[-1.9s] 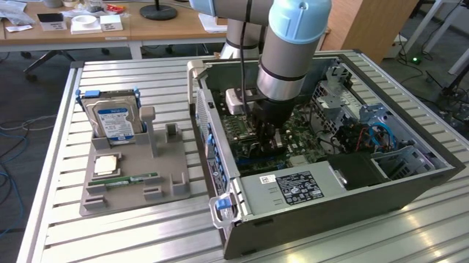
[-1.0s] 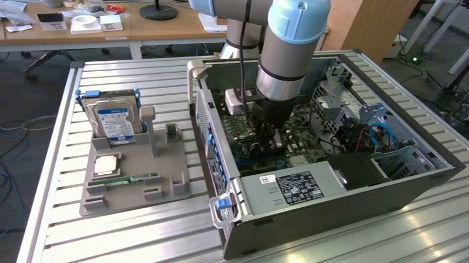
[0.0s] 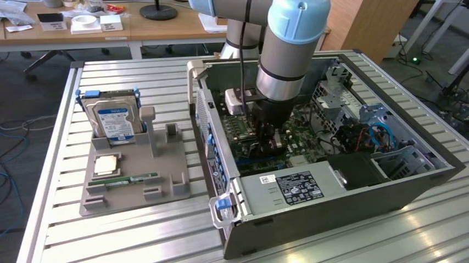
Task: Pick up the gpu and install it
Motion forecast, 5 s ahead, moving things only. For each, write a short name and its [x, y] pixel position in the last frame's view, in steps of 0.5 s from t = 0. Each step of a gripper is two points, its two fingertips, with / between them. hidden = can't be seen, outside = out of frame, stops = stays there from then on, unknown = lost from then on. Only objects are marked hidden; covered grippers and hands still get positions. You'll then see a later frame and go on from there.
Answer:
gripper: [257, 146]/[259, 152] [257, 146]/[259, 152] [256, 145]/[259, 153] [255, 142]/[261, 156] [255, 141]/[261, 156] [256, 138]/[262, 153] [257, 134]/[263, 149] [258, 130]/[264, 144] [260, 124]/[266, 139] [261, 120]/[267, 135] [262, 116]/[269, 131]

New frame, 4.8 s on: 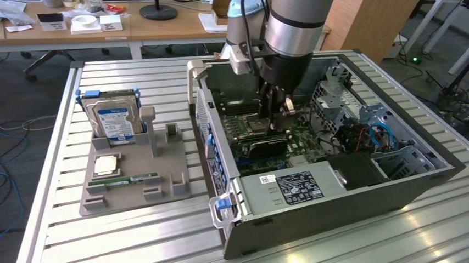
gripper: [262, 118]/[268, 133] [262, 114]/[269, 129] [263, 114]/[269, 129] [263, 114]/[269, 129] [263, 114]/[269, 129] [263, 114]/[269, 129] [266, 122]/[266, 122] [266, 122]/[266, 122] [265, 123]/[265, 123] [265, 126]/[265, 126] [265, 127]/[265, 127]

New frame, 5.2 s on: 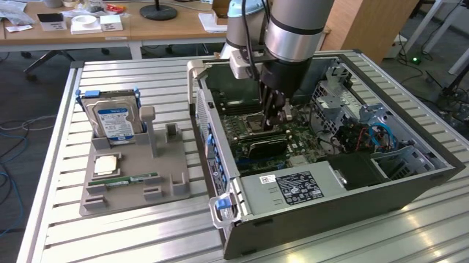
gripper: [265, 128]/[265, 128] [264, 131]/[264, 131] [263, 133]/[263, 133] [263, 133]/[263, 134] [262, 135]/[262, 135] [262, 136]/[262, 136] stops

